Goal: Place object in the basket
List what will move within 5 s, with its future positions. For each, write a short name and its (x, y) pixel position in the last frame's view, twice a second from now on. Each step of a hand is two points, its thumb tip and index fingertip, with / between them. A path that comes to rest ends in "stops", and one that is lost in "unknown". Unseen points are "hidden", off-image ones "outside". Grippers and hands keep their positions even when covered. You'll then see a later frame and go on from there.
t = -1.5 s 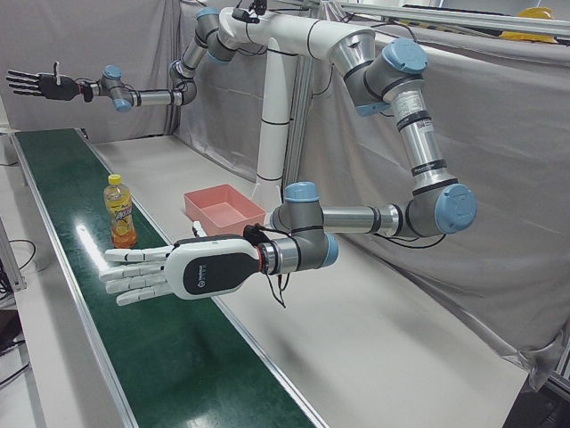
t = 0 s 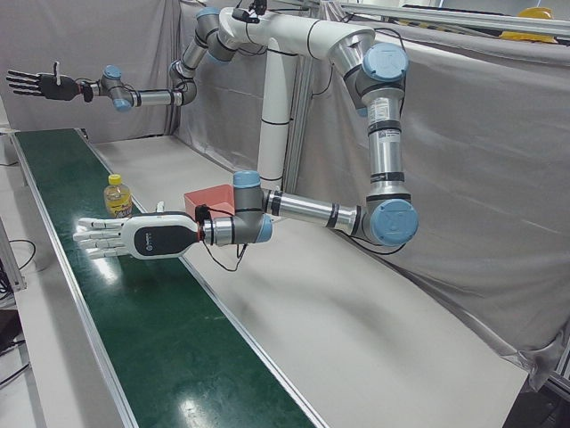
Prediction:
orange drink bottle with yellow cap: (120, 213) (120, 213) (120, 213) (120, 213) (118, 212) (125, 203) (145, 187) (166, 173) (193, 176) (201, 186) (205, 197)
right robot hand (white): (161, 202)/(78, 221) (154, 201)/(74, 218) (146, 199)/(69, 214) (139, 196)/(64, 209) (134, 193)/(83, 200) (139, 185)/(108, 187) (157, 170)/(129, 173) (176, 158)/(150, 161) (199, 162)/(178, 165) (205, 169)/(181, 173) (208, 176)/(178, 182)

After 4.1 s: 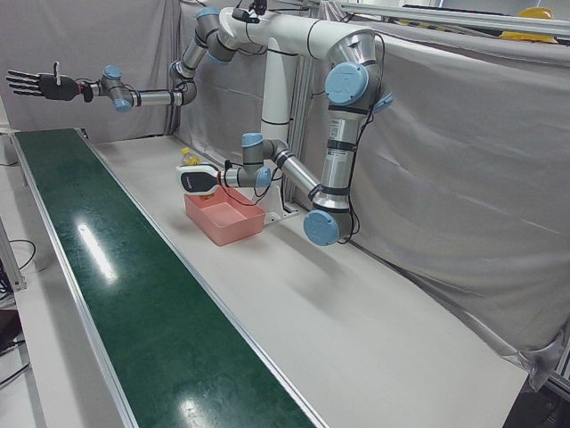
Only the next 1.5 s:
orange drink bottle with yellow cap: (197, 177) (201, 187) (206, 198) (210, 209)
right robot hand (white): (202, 163)/(183, 166) (205, 170)/(180, 175) (209, 177)/(178, 183) (212, 184)/(176, 192)

